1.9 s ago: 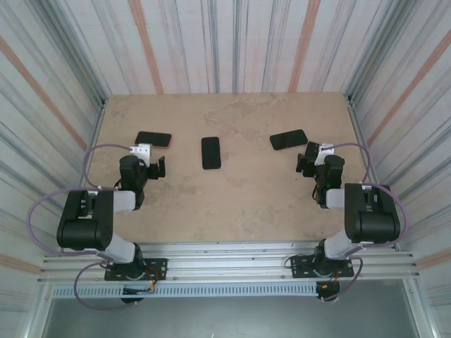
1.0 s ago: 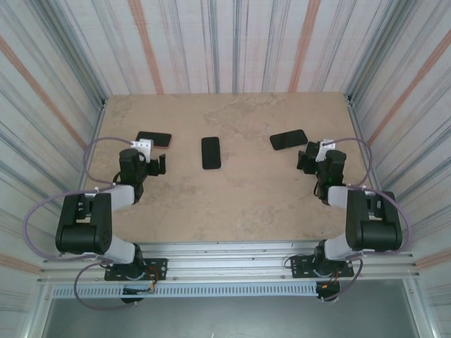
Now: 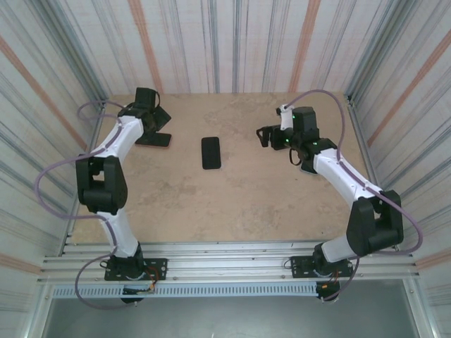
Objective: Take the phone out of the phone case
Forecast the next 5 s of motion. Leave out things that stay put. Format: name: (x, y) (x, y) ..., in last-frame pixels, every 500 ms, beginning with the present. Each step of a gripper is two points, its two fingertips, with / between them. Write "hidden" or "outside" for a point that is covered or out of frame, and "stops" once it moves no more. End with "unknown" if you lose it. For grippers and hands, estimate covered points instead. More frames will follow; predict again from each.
black smartphone: (154, 139) (154, 139) (154, 139) (154, 139) (153, 140) (152, 142) (152, 142) (154, 140) (157, 137) (160, 134) (172, 133)
pink phone case: (154, 140) (154, 140) (154, 140) (154, 140) (153, 141) (152, 142) (152, 143) (154, 140) (157, 138) (160, 135) (172, 133)
robot's left gripper: (146, 136)/(163, 119) (151, 150)/(162, 132) (149, 148)/(158, 130) (150, 149)/(158, 132) (150, 150)/(158, 134) (149, 153)/(157, 139) (147, 153)/(156, 139) (144, 152)/(153, 139) (145, 151)/(155, 138) (154, 143)/(164, 129) (172, 142)/(183, 126)
robot's right gripper: (258, 132)/(279, 129) (246, 137)/(267, 132) (244, 140)/(264, 136) (243, 141)/(263, 138) (242, 142)/(262, 140) (243, 143)/(262, 142) (243, 143)/(262, 143) (243, 143)/(262, 143) (238, 139)/(257, 142) (224, 138)/(241, 143) (205, 141)/(217, 145)

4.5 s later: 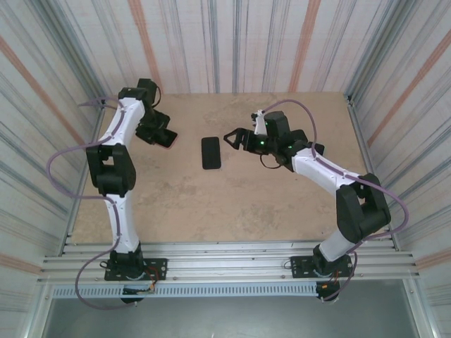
black smartphone: (160, 134) (172, 133) (183, 131) (190, 129) (190, 129) (193, 134) (205, 139) (216, 149) (218, 153) (217, 156) (216, 158)
pink phone case: (160, 135) (172, 133) (183, 131) (190, 129) (190, 129) (193, 134) (205, 139) (216, 149) (218, 153) (217, 156) (216, 158)
robot's left gripper: (153, 143)/(164, 129) (172, 142)/(183, 126) (182, 144)/(190, 125) (184, 141)/(190, 121) (184, 140)/(190, 120) (180, 140)/(188, 114) (172, 118)/(191, 105) (184, 113)/(195, 129) (206, 133)/(208, 151) (220, 146)/(220, 157) (223, 153)/(222, 155)
robot's right gripper: (225, 138)/(242, 143) (205, 141)/(217, 145) (195, 138)/(204, 141) (191, 136)/(198, 139) (191, 134)/(193, 135) (196, 138)/(198, 138) (212, 142)/(213, 141) (224, 151)/(225, 149) (225, 155)/(226, 152) (224, 160)/(224, 157) (224, 160)/(225, 157)

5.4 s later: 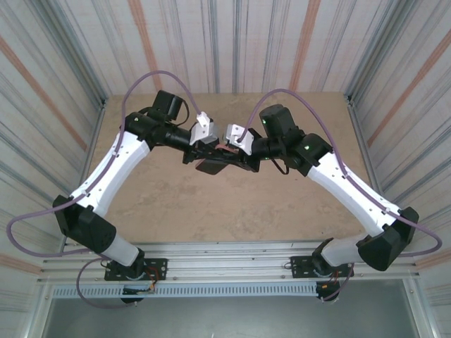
black smartphone: (215, 159) (219, 140) (216, 113) (219, 108) (221, 102) (223, 101) (227, 104) (229, 105) (227, 108) (224, 111) (222, 114)
pink phone case: (215, 159) (219, 140) (216, 114) (219, 109) (221, 103) (223, 102) (227, 104) (229, 106) (227, 109) (224, 112) (222, 114)
robot's left gripper: (221, 153)/(221, 156) (219, 129)/(220, 130) (208, 102)/(209, 101) (207, 93)/(207, 92) (209, 94)/(209, 92) (210, 94)/(210, 93) (214, 97)/(214, 95) (216, 99)/(216, 97) (208, 91)/(208, 89) (217, 97)/(217, 98) (216, 100)/(216, 101)
robot's right gripper: (224, 161)/(226, 148) (235, 155)/(245, 141) (239, 146)/(249, 146) (230, 138)/(234, 140) (229, 125)/(230, 126) (231, 123)/(231, 123) (235, 126)/(235, 127) (236, 130)/(236, 131) (245, 134)/(250, 134) (237, 140)/(240, 133) (234, 144)/(235, 140)

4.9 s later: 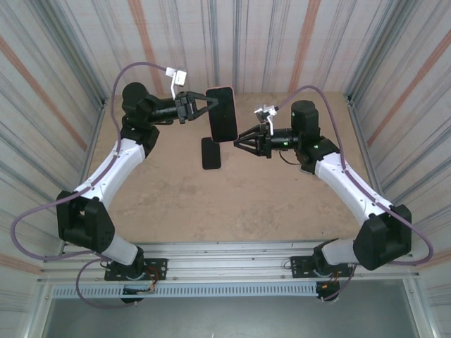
robot's right gripper: (234, 144)/(236, 140) (233, 143)/(234, 140) (233, 142)/(233, 140) (233, 147)/(233, 144) (232, 144)/(231, 140) (232, 147)/(232, 143) (233, 148)/(232, 146) (233, 152)/(233, 149) (231, 146)/(231, 144) (228, 136)/(229, 132) (226, 135)/(228, 135)

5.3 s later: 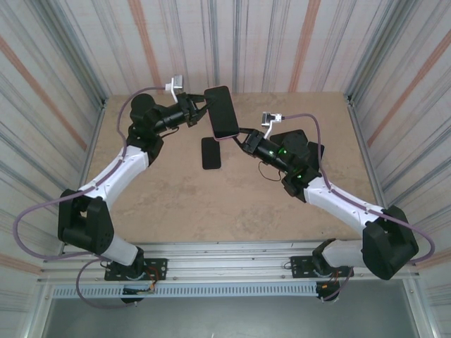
black smartphone: (222, 113) (223, 115) (224, 116) (225, 111) (225, 107) (224, 105) (224, 105) (223, 99) (219, 96) (194, 111) (165, 130)
pink phone case: (222, 113) (223, 116) (224, 118) (226, 113) (226, 109) (225, 108) (225, 108) (225, 105) (229, 108) (217, 117) (200, 127)
robot's left gripper: (215, 100)/(215, 98) (216, 102)/(216, 98) (214, 112)/(215, 102) (210, 122)/(212, 109) (218, 127)/(218, 114) (220, 123)/(220, 111) (220, 119)/(219, 109) (220, 109)/(220, 108) (218, 109)/(217, 107) (189, 114)/(189, 113) (161, 143)/(161, 142)
robot's right gripper: (229, 130)/(229, 131) (230, 129)/(230, 130) (232, 130)/(232, 131) (233, 125)/(234, 126) (229, 119)/(230, 120) (228, 117)/(228, 118) (227, 116)/(227, 117) (227, 113)/(227, 114) (231, 121)/(232, 122) (238, 113)/(238, 114) (216, 129)/(217, 130)

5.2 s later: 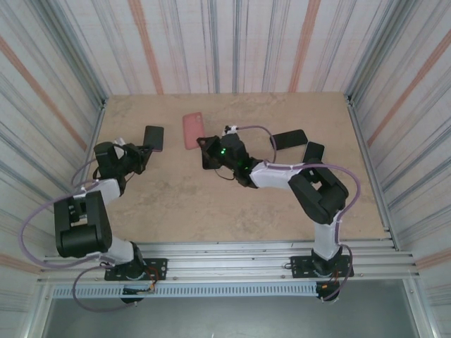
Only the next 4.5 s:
black smartphone: (153, 138) (152, 145) (152, 151) (153, 155) (153, 156) (153, 155) (152, 155) hidden hidden (152, 155)
pink phone case: (194, 131) (183, 143) (177, 149) (173, 152) stops
robot's left gripper: (153, 148)/(153, 146) (152, 153)/(152, 152) (151, 161)/(151, 156) (152, 170)/(154, 160) (150, 173)/(154, 161) (148, 172)/(153, 160) (141, 174)/(150, 160) (164, 169)/(180, 159) (193, 158)/(212, 153) (198, 156)/(219, 154)
robot's right gripper: (199, 140)/(200, 141) (185, 152)/(186, 153) (180, 157)/(181, 158) (177, 160)/(178, 161) (176, 160)/(180, 163) (174, 157)/(186, 164) (177, 148)/(197, 153) (208, 150)/(229, 154) (234, 152)/(256, 156) (247, 153)/(269, 158)

